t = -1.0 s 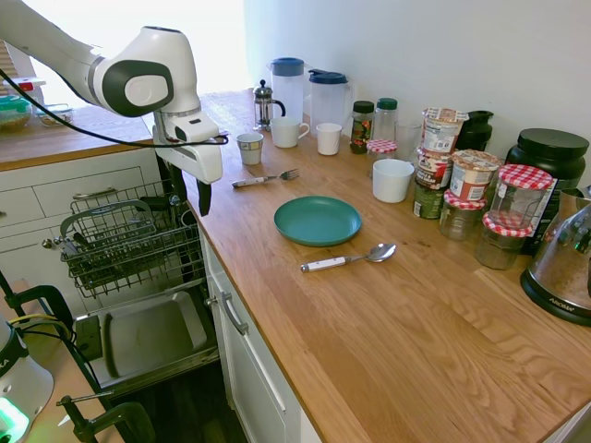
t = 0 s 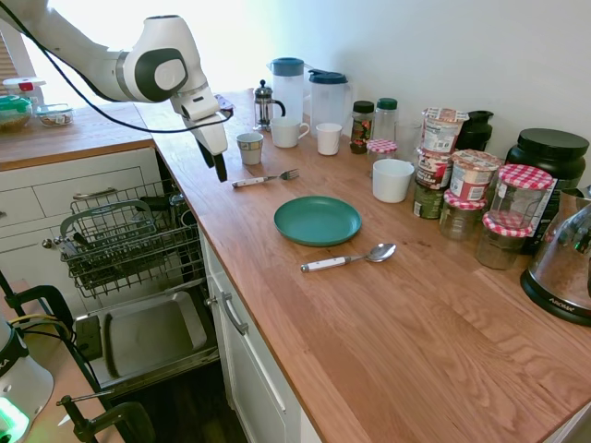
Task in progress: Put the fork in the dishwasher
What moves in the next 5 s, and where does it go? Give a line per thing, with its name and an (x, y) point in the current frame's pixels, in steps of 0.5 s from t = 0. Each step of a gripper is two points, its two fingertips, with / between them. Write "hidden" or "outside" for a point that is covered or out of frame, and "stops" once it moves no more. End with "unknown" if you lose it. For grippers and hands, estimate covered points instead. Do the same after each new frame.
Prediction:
white-handled fork: (265, 179) (265, 179) (265, 179) (265, 179) (265, 179) (265, 178) (259, 174) (230, 156) (180, 138) (126, 154) (100, 172)
gripper: (225, 179)/(214, 166) (247, 180)/(238, 169) (257, 185)/(250, 175) (253, 185)/(247, 174) (253, 184)/(249, 176) (253, 182)/(251, 178) (248, 182)/(247, 181) (226, 151)/(225, 150) (175, 125)/(174, 124) (123, 141)/(121, 141) (98, 160)/(97, 159)

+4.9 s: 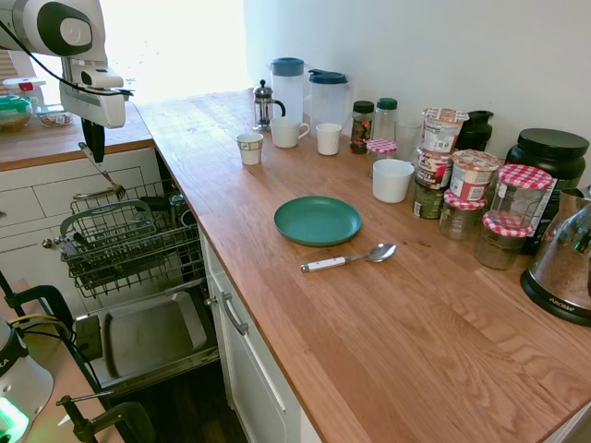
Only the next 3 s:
white-handled fork: (102, 171) (93, 183) (102, 193) (98, 204) (101, 214) (108, 218) (111, 222)
gripper: (99, 159)/(98, 158) (90, 172)/(89, 171) (103, 183)/(103, 183) (100, 193)/(99, 192) (100, 206)/(100, 205) (110, 211)/(109, 210) (113, 216)/(112, 215)

